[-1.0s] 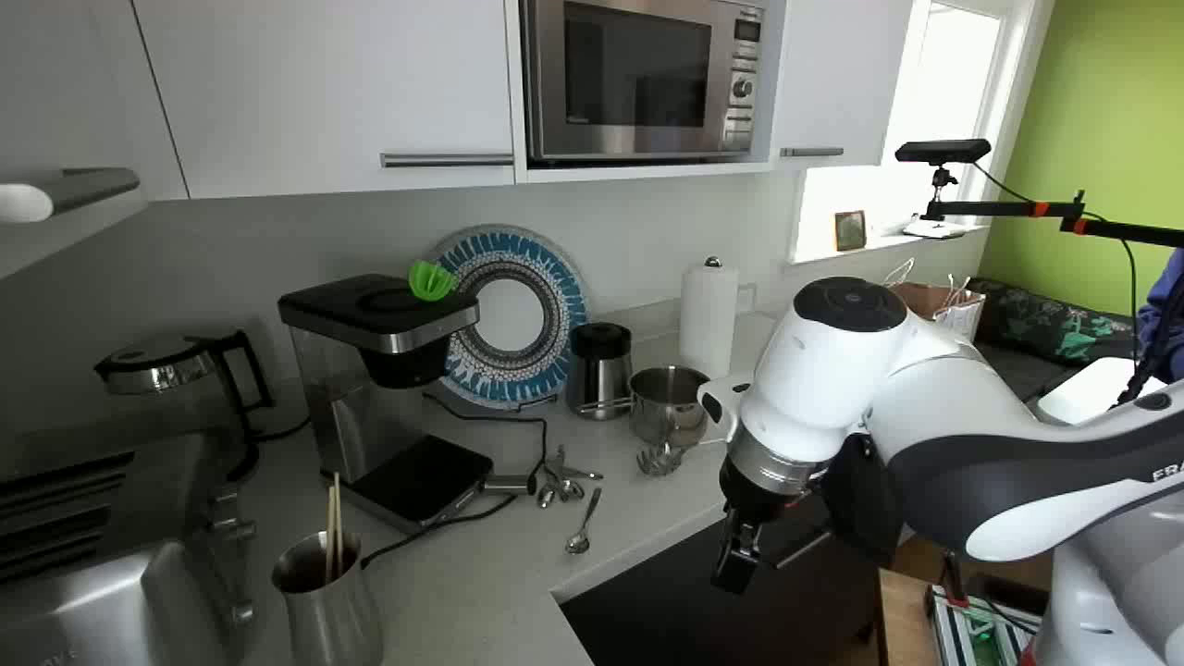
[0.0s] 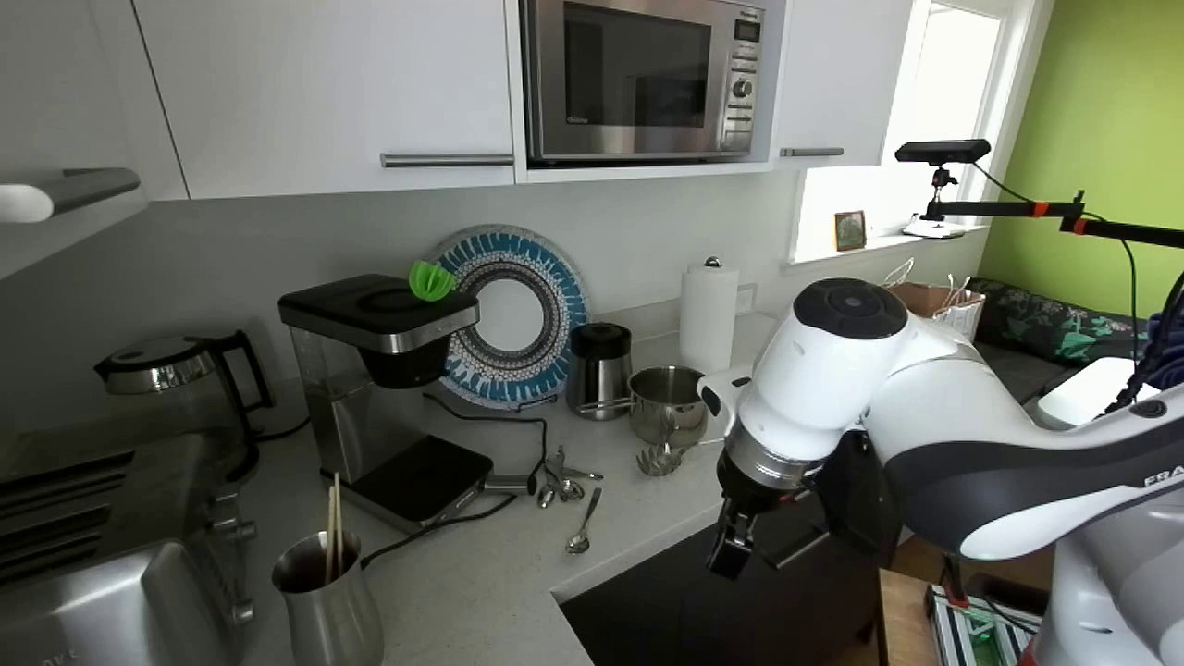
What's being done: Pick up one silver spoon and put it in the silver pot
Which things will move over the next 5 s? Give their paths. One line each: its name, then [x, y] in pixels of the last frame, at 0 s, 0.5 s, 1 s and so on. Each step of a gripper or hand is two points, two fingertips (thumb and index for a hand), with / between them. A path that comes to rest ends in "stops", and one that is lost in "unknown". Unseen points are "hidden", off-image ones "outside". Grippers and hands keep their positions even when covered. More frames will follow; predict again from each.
gripper: [728, 500]/[716, 565] [689, 433]/[673, 491] [656, 447]/[637, 503] [624, 477]/[606, 534] [616, 483]/[598, 539] [594, 499]/[578, 554] [578, 531]/[572, 559] [576, 535]/[576, 537] [580, 525]/[580, 525] [579, 525]/[577, 537] [582, 509]/[574, 551]

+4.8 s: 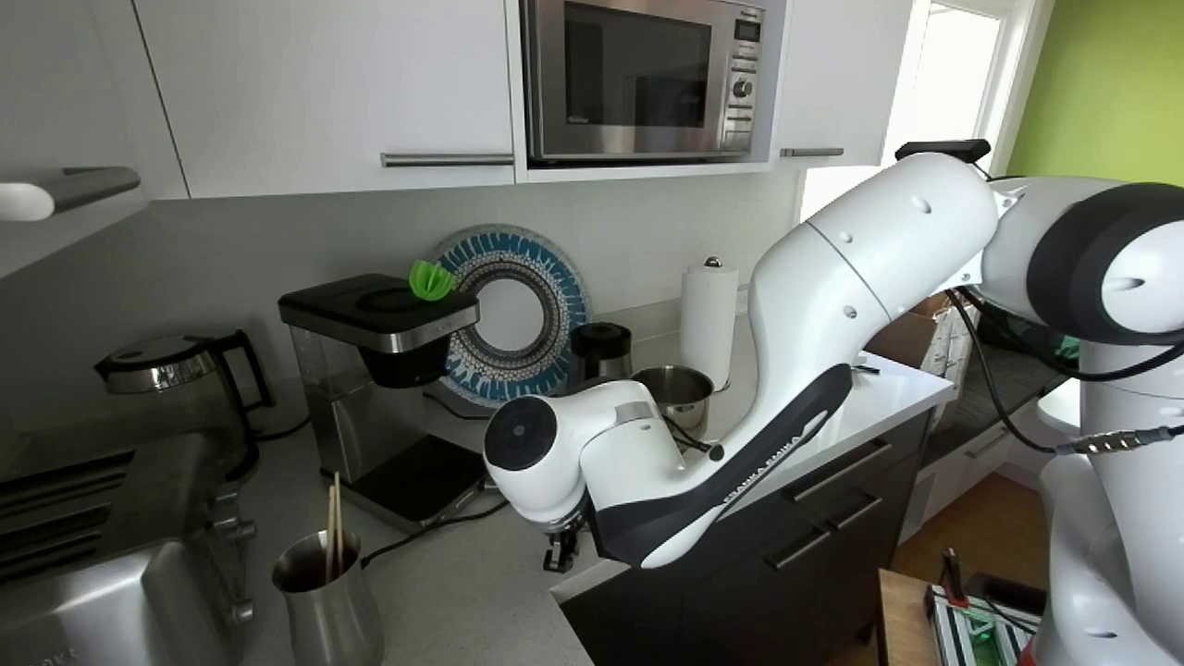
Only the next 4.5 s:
human hand: outside outside outside outside outside [1175, 302]/[1180, 316] [1151, 297]/[1147, 312] [1153, 300]/[1144, 314] [1172, 308]/[1163, 321] [1160, 310]/[1146, 322]
gripper: [577, 514]/[572, 547] [591, 516]/[587, 540] [594, 508]/[594, 511] [578, 476]/[578, 479] [635, 443]/[634, 446] [644, 440]/[643, 442] [667, 399]/[666, 401] [674, 398]/[673, 401] [677, 386]/[676, 388] [672, 388]/[671, 390]

